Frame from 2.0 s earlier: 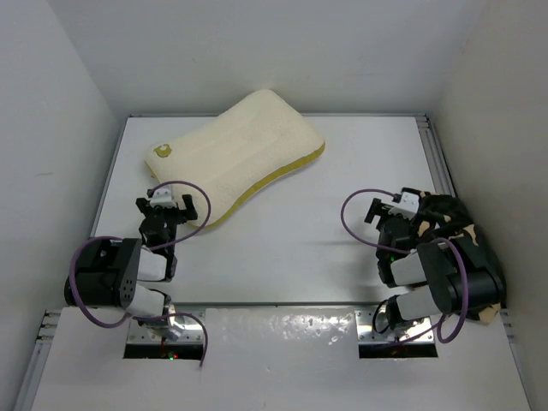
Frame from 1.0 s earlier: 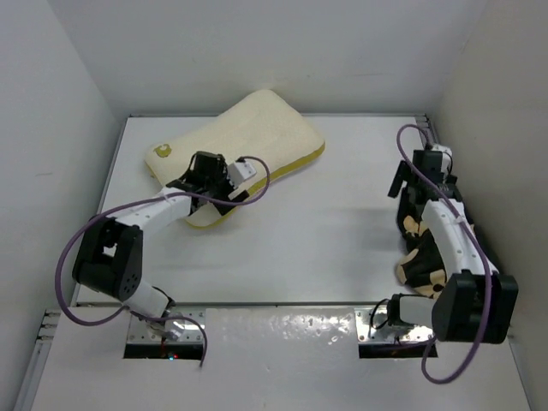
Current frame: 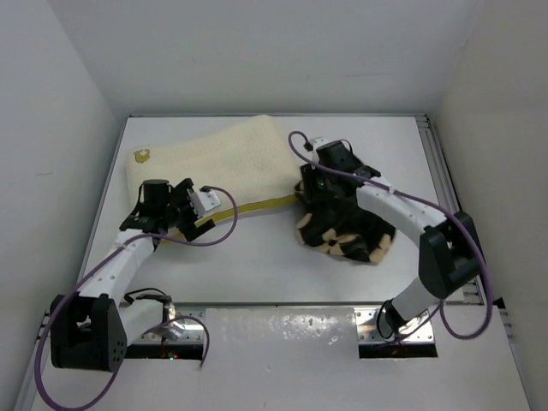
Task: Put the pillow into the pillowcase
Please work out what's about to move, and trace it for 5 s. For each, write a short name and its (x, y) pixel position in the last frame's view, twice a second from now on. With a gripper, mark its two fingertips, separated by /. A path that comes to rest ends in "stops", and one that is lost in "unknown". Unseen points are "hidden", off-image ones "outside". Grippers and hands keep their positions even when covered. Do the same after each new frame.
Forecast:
black pillowcase with tan flowers: (344, 212) (331, 203) (333, 196) (364, 108) (360, 168) (363, 183) (373, 145) (336, 178) (337, 178) (340, 178) (357, 177)
robot's left gripper: (193, 200)/(206, 226) (231, 200)/(233, 207) (240, 191)/(248, 211) (239, 184)/(248, 205) (241, 185)/(250, 206) (239, 185)/(249, 206) (239, 182)/(249, 204) (239, 181)/(251, 205) (283, 200)/(288, 222) (300, 207)/(310, 226) (320, 167)/(320, 167)
robot's right gripper: (310, 194)/(318, 192) (350, 186)/(370, 191) (354, 188)/(354, 188) (390, 85)/(390, 85) (392, 142)/(392, 142) (368, 121)/(368, 121) (403, 46)/(403, 46) (348, 118)/(374, 125) (380, 181)/(399, 192) (362, 221)/(367, 224) (395, 214)/(395, 214)

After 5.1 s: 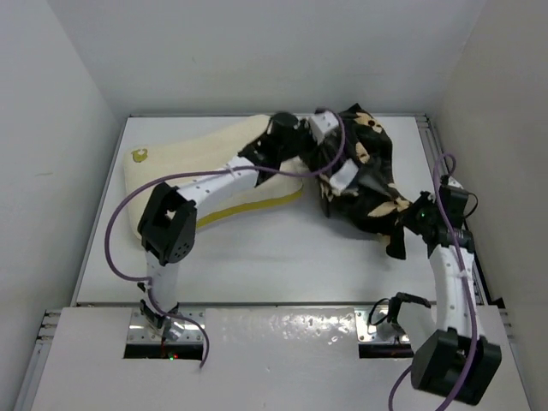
cream pillow with yellow edge: (209, 176) (209, 176) (209, 176) (208, 176) (202, 191) (190, 216) stops
black pillowcase with tan flowers: (360, 176) (344, 175) (336, 182) (334, 181) (331, 181) (326, 182) stops
robot's left gripper: (322, 142)/(322, 142) (283, 105)/(298, 122) (266, 112)/(268, 114) (222, 183)/(228, 209) (220, 201)/(220, 201) (197, 234)/(189, 264) (236, 175)/(237, 177) (270, 156)/(284, 176) (278, 158)/(278, 158) (265, 121)/(280, 135) (224, 142)/(229, 168)
robot's right gripper: (399, 215)/(399, 215) (358, 235)/(378, 249) (347, 172)/(357, 174) (311, 164)/(326, 166) (317, 173)/(317, 173) (271, 174)/(286, 173) (323, 166)/(325, 166) (315, 168)/(332, 173) (340, 170)/(340, 170) (356, 157)/(356, 157) (338, 158)/(338, 158)

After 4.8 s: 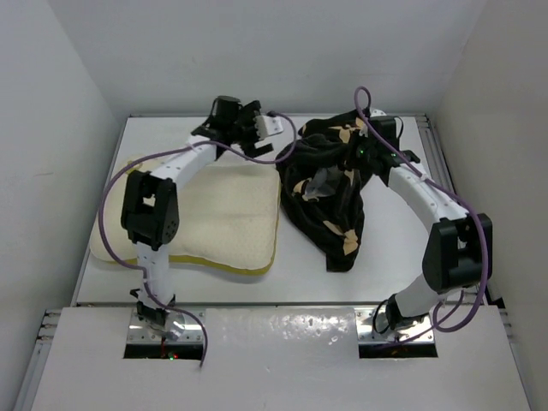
cream pillow with yellow edge: (190, 216) (190, 216) (190, 216) (198, 229) (199, 234) (199, 235) (199, 237) (208, 241) (233, 225) (235, 213) (235, 212)
black pillowcase with tan flowers: (326, 182) (325, 185) (325, 185) (325, 185) (324, 185) (324, 185) (324, 185) (325, 182) (330, 177) (330, 162) (327, 158)
robot's left gripper: (255, 121)/(263, 148) (158, 147)/(178, 164) (92, 199)/(122, 199) (120, 229)/(120, 229) (110, 222)/(128, 247) (218, 146)/(229, 171) (233, 179)/(237, 199) (251, 198)/(251, 199) (274, 182)/(274, 183) (269, 159)/(269, 160) (251, 151)/(269, 158)
robot's right gripper: (342, 158)/(342, 158) (332, 161)/(332, 161) (326, 165)/(326, 165) (331, 158)/(331, 158) (318, 149)/(318, 149) (312, 149)/(312, 149) (308, 151)/(308, 151) (307, 154)/(307, 154) (303, 149)/(303, 149) (297, 186)/(297, 186) (324, 173)/(337, 176)

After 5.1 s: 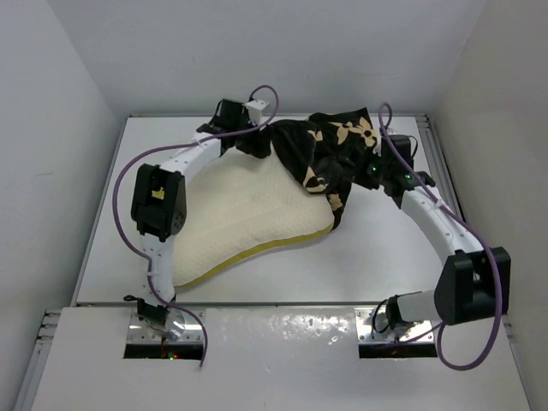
cream pillow with yellow edge: (235, 212) (235, 212) (235, 212) (236, 202) (240, 191) (239, 191) (239, 191) (241, 189) (246, 183) (252, 178) (253, 178)
black pillowcase with tan flowers: (326, 158) (326, 158) (326, 156) (330, 156) (330, 152) (330, 152) (330, 152) (334, 153) (347, 159) (364, 170) (366, 174)
robot's left gripper: (254, 145)/(270, 153) (263, 210)/(259, 232) (270, 218)/(270, 245) (269, 219)/(270, 220) (266, 202)/(267, 202) (265, 204)/(266, 204) (265, 204)/(265, 204) (265, 202)/(266, 203) (268, 200)/(268, 201) (266, 200)/(266, 200) (272, 201)/(272, 201)
robot's right gripper: (346, 176)/(346, 176) (335, 190)/(343, 194) (335, 194)/(335, 194) (349, 196)/(349, 196) (345, 208)/(357, 207) (337, 192)/(345, 194) (333, 183)/(343, 185) (335, 200)/(335, 200) (333, 207)/(333, 207) (312, 231)/(326, 227) (339, 213)/(345, 213)

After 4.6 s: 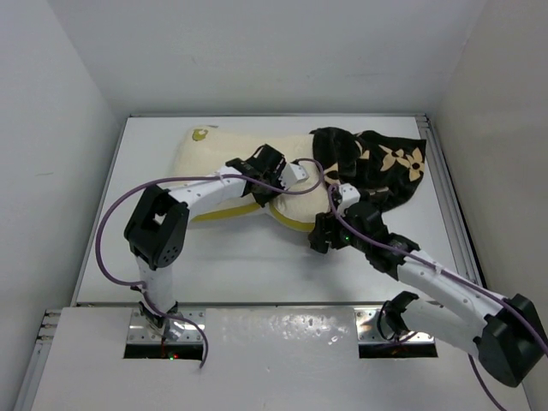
cream pillow with yellow edge: (253, 177) (253, 178) (253, 178) (256, 179) (263, 179) (270, 178) (275, 177) (276, 176) (276, 175) (285, 179) (305, 196)
black pillowcase with tan flowers: (366, 173) (366, 174) (366, 175) (369, 176) (370, 196) (375, 205) (382, 204) (382, 204) (382, 196) (384, 173) (387, 162)
robot's left gripper: (268, 199)/(268, 200) (272, 201)/(273, 201) (273, 202)/(274, 202) (279, 198)/(279, 199) (275, 201)/(275, 201) (278, 201)/(278, 202) (283, 189)/(292, 201) (261, 154)/(280, 169) (201, 159)/(222, 169) (226, 202)/(233, 220) (261, 242)/(257, 265)
robot's right gripper: (310, 235)/(331, 228) (340, 212)/(346, 213) (341, 221)/(341, 221) (335, 220)/(335, 220) (295, 219)/(295, 219) (284, 231)/(298, 223) (315, 196)/(339, 200) (340, 183)/(367, 194) (332, 190)/(350, 196) (316, 146)/(342, 148) (363, 96)/(393, 107)

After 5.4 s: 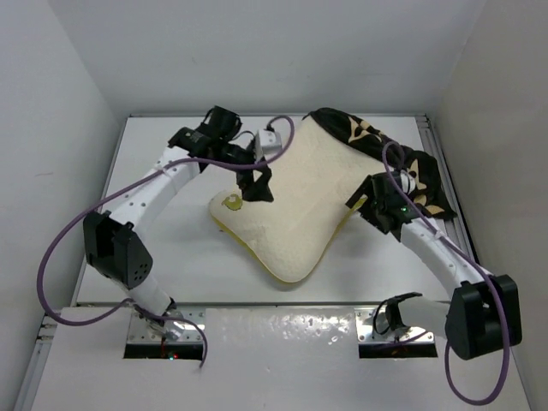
cream pillow with yellow edge: (304, 197) (309, 197) (326, 205) (342, 221) (344, 223) (340, 229) (319, 248) (319, 247) (319, 247) (317, 246) (314, 236)
black pillowcase with tan flowers: (390, 161) (391, 161) (392, 159) (390, 156) (394, 157) (388, 158) (350, 156) (345, 153) (345, 153) (345, 153) (339, 154)
robot's left gripper: (270, 176)/(274, 200) (246, 193)/(254, 201) (278, 217)/(282, 224) (299, 233)/(300, 248) (259, 170)/(269, 182) (238, 165)/(250, 174) (225, 169)/(238, 179) (239, 172)/(251, 180) (245, 175)/(245, 175) (245, 179)/(245, 179) (249, 184)/(249, 184)
robot's right gripper: (349, 202)/(370, 219) (333, 208)/(348, 221) (360, 185)/(381, 200) (361, 126)/(388, 137) (308, 136)/(334, 136) (316, 151)/(316, 151) (257, 172)/(257, 172) (261, 172)/(261, 172) (273, 177)/(301, 171) (259, 210)/(287, 208) (285, 186)/(285, 186)

